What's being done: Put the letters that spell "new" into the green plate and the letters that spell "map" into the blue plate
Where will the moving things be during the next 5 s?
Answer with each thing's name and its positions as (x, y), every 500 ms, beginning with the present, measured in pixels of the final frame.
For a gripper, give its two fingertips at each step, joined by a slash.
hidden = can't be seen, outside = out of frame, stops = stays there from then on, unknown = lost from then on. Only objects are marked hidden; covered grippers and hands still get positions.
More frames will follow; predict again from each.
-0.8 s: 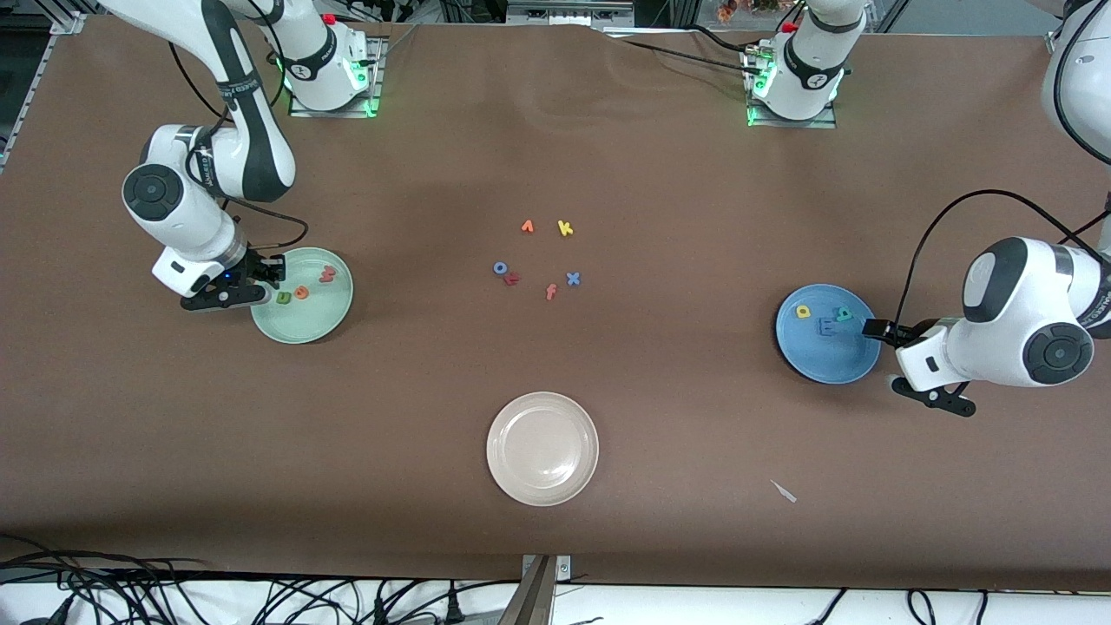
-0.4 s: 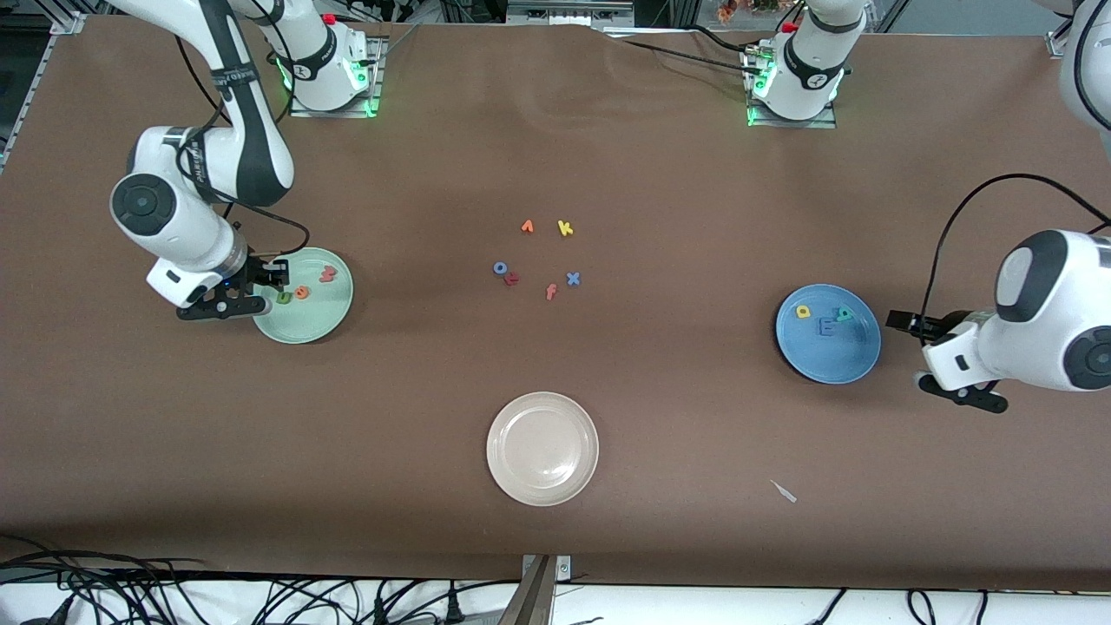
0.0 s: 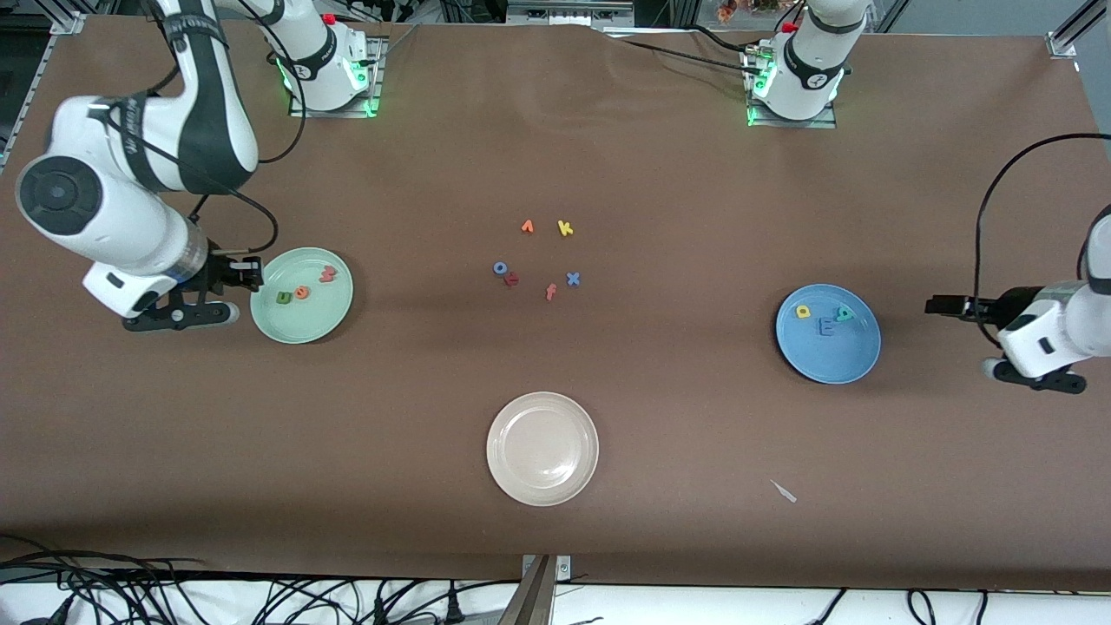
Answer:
robot's left gripper: (927, 307)/(979, 317) (943, 295)/(1002, 295) (937, 281)/(997, 274) (947, 227)/(1009, 219) (940, 210)/(1006, 205) (952, 209)/(1019, 203) (949, 214)/(1016, 208) stops
robot's right gripper: (222, 289)/(254, 286) (192, 286)/(236, 281) (175, 267)/(241, 255) (127, 228)/(196, 218) (119, 216)/(189, 207) (95, 187)/(166, 179) stops

